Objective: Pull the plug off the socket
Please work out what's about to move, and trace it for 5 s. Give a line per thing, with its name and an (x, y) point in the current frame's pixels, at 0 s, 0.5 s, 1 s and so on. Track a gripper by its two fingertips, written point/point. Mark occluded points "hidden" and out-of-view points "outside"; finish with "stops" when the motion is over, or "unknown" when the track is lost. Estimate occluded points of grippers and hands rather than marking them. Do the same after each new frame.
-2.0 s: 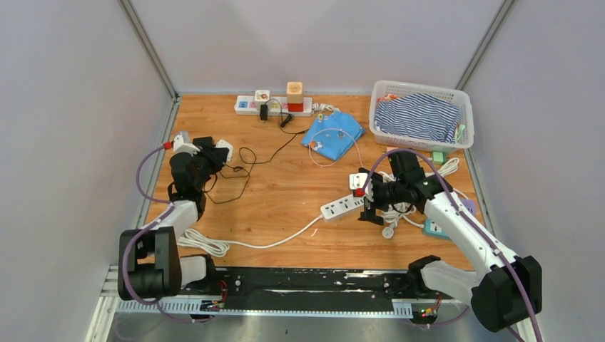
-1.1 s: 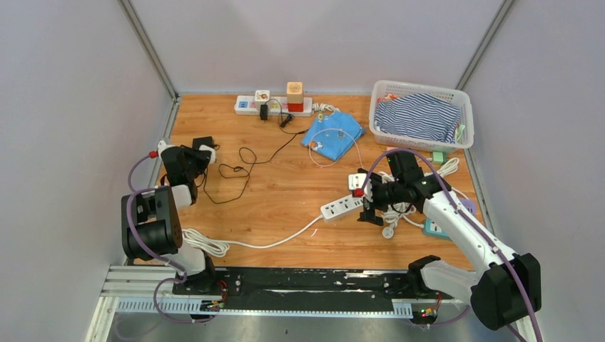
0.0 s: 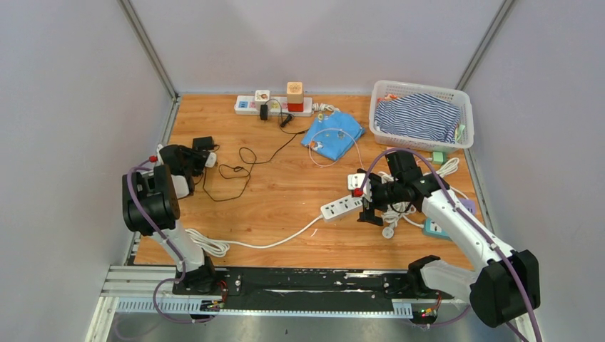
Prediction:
robot's left gripper: (205, 159)/(208, 152) (196, 161)/(203, 140) (189, 155)/(197, 135) (219, 135)/(235, 130) (279, 167)/(299, 185) (309, 180)/(326, 203) (331, 191)/(347, 214) (329, 193)/(345, 216) (335, 201)/(347, 222) (339, 205)/(346, 217) (337, 202)/(345, 214)
robot's right gripper: (357, 220)/(356, 191) (357, 220)/(356, 191) (357, 220)/(356, 191) (358, 221)/(356, 192) (362, 219)/(362, 190) (371, 212)/(375, 184) (378, 207)/(385, 182) (386, 205)/(396, 182) (390, 204)/(401, 182) stops

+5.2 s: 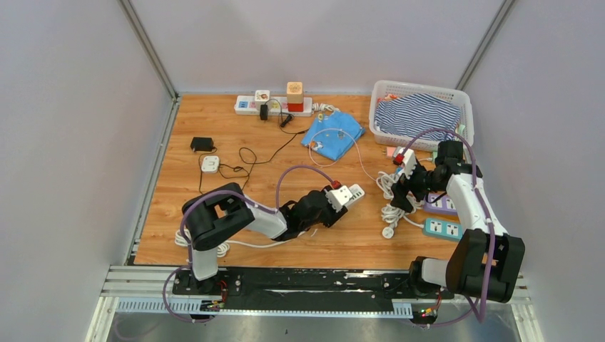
white power strip: (342, 202) (319, 185) (287, 166) (253, 150) (234, 147) (235, 135) (229, 133) (223, 135) stops
robot's left gripper: (334, 199)/(342, 211) (313, 183)/(324, 191) (282, 166)/(295, 171) (233, 155)/(246, 153) (229, 150)/(242, 146) (232, 135)/(244, 130) (221, 133)/(231, 126) (217, 139)/(226, 131) (214, 142)/(224, 132) (212, 140)/(228, 123) (220, 139)/(238, 123)

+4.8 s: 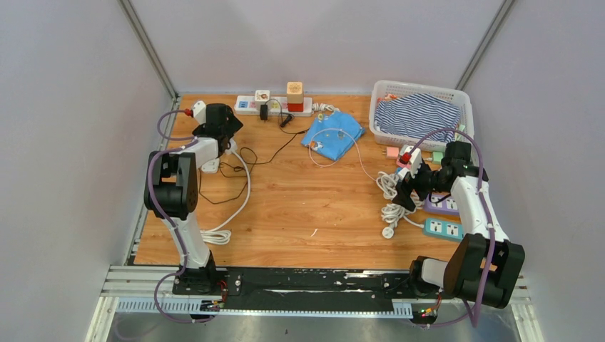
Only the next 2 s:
robot's left gripper: (217, 140)/(234, 123) (225, 139)/(243, 125) (235, 133)/(255, 122) (248, 128)/(268, 124) (268, 124)/(289, 130)

